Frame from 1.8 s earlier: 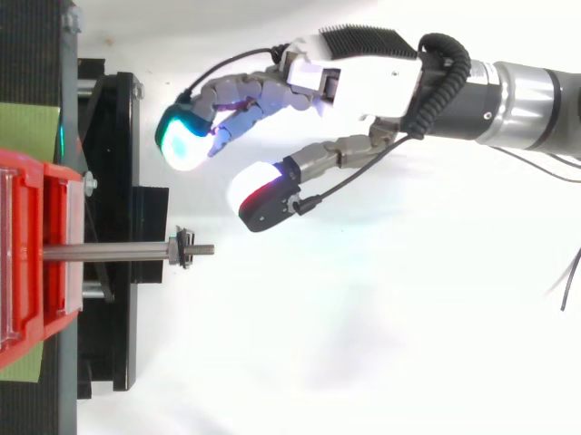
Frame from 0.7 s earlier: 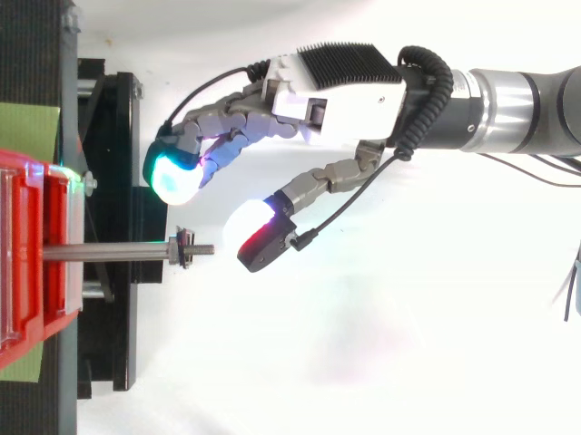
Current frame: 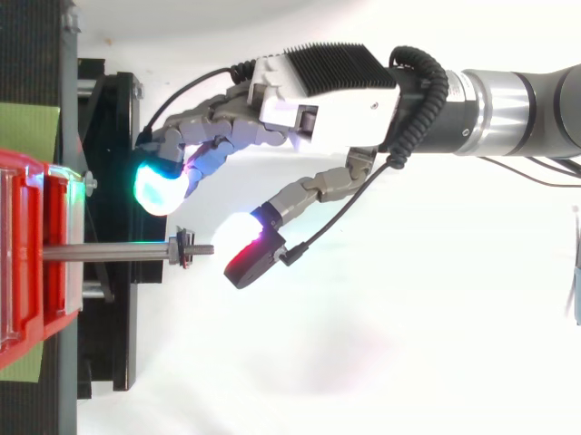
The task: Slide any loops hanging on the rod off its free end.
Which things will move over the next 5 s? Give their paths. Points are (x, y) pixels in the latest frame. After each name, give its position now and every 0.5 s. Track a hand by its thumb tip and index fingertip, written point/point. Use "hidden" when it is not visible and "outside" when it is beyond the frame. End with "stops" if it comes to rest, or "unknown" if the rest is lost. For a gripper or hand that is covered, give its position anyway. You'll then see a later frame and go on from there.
black rectangular loop: (181, 247) (181, 247) (181, 247) (181, 247) (181, 247) (181, 247) (181, 247) (181, 249) (185, 255) (193, 256) (225, 258)
black rectangular loop: (185, 249) (185, 249) (185, 249) (185, 249) (185, 249) (185, 249) (185, 249) (186, 250) (188, 255) (200, 258) (233, 260)
black rectangular loop: (190, 248) (190, 248) (190, 248) (190, 248) (190, 248) (190, 248) (190, 248) (191, 250) (195, 254) (206, 257) (238, 259)
robot hand with glowing fingertips: (223, 261)/(160, 206) (216, 264)/(158, 209) (213, 270)/(157, 216) (217, 281)/(158, 227) (220, 288)/(158, 233) (218, 284)/(159, 233) (214, 281)/(160, 235) (208, 276)/(163, 244) (209, 275)/(178, 254) (224, 280)/(195, 259) (262, 284)/(234, 266)

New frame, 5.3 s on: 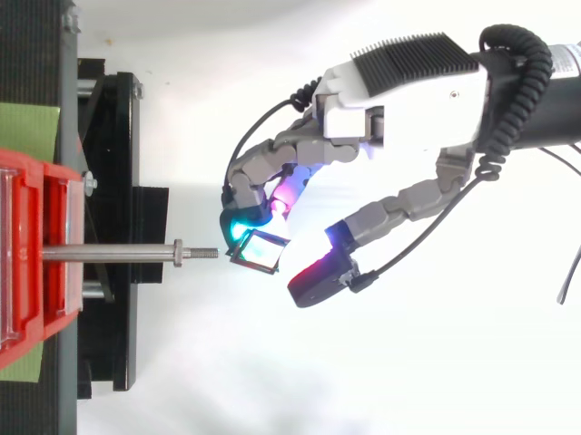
black rectangular loop: (256, 252) (268, 230) (280, 207) (285, 207) (292, 222) (301, 234) (283, 216) (287, 222) (294, 230) (296, 227) (301, 227)
black rectangular loop: (259, 252) (276, 230) (293, 207) (305, 202) (313, 208) (313, 215) (300, 198) (302, 203) (307, 208) stops
black rectangular loop: (263, 250) (283, 224) (302, 197) (314, 189) (322, 193) (325, 199) (317, 183) (321, 186) (326, 190) stops
robot hand with glowing fingertips: (288, 275)/(261, 257) (299, 254)/(281, 242) (311, 233)/(302, 226) (313, 225)/(308, 220) (321, 230)/(308, 216) (324, 231)/(310, 215) (314, 216)/(310, 214) (318, 222)/(310, 214) (324, 228)/(312, 215) stops

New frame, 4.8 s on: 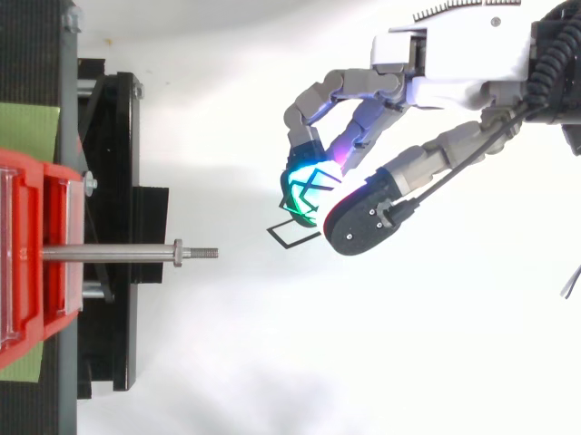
black rectangular loop: (299, 227) (304, 227) (308, 227) (308, 226) (310, 219) (312, 214) stops
black rectangular loop: (310, 205) (311, 204) (313, 202) (314, 203) (316, 205) (322, 206) (327, 207) (329, 207) stops
black rectangular loop: (326, 190) (326, 197) (326, 201) (327, 203) (330, 205) (333, 195) (336, 187) (339, 190) stops
robot hand with glowing fingertips: (324, 224)/(314, 215) (330, 228)/(315, 215) (332, 227)/(316, 215) (330, 223)/(318, 213) (334, 226)/(320, 211) (326, 211)/(321, 211) (319, 199)/(321, 212) (328, 212)/(323, 211) (330, 216)/(324, 210) (323, 207)/(324, 210) (320, 201)/(326, 210)

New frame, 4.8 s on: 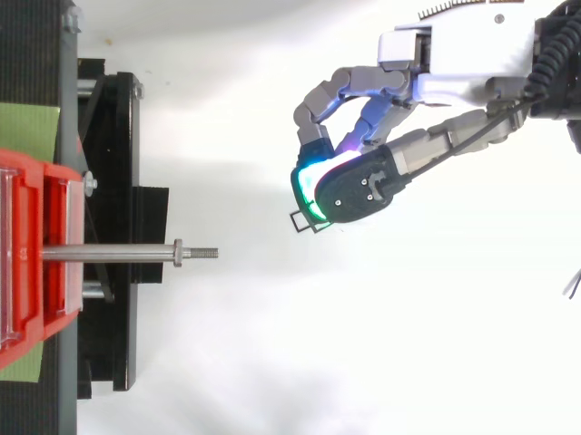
robot hand with glowing fingertips: (319, 201)/(325, 210) (321, 201)/(327, 210) (323, 202)/(328, 210) (326, 202)/(330, 210) (336, 220)/(330, 209) (336, 217)/(330, 208) (330, 208)/(330, 208) (326, 200)/(330, 208) stops

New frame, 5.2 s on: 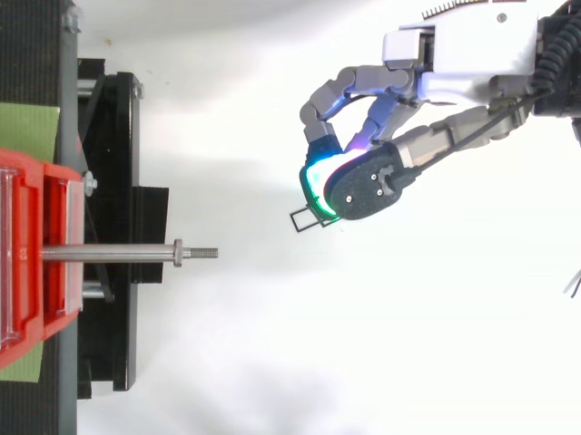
robot hand with glowing fingertips: (327, 197)/(333, 208) (326, 202)/(335, 207) (334, 212)/(336, 206) (331, 207)/(336, 207) (329, 204)/(337, 208) (335, 211)/(338, 208) (342, 218)/(339, 208) (335, 208)/(339, 208) stops

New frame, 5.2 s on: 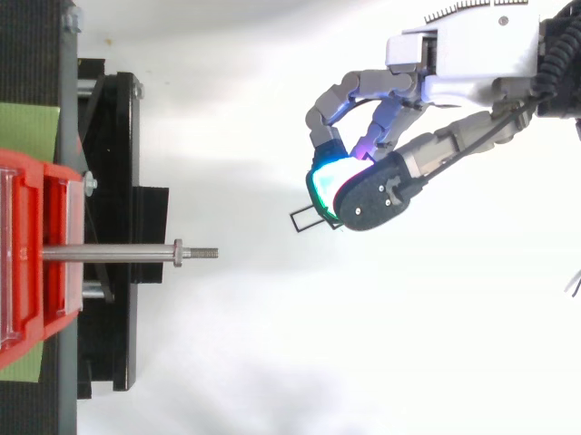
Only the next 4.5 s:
black rectangular loop: (348, 202) (348, 204) (348, 207) (348, 211) (349, 213) stops
black rectangular loop: (358, 185) (357, 187) (358, 191) (357, 201) (356, 205) (355, 206) (354, 204) (358, 208) stops
robot hand with glowing fingertips: (336, 205)/(340, 210) (334, 205)/(340, 212) (333, 211)/(340, 215) (343, 226)/(339, 217) (346, 232)/(338, 218) (346, 231)/(337, 220) (334, 217)/(337, 221) (338, 225)/(338, 221) stops

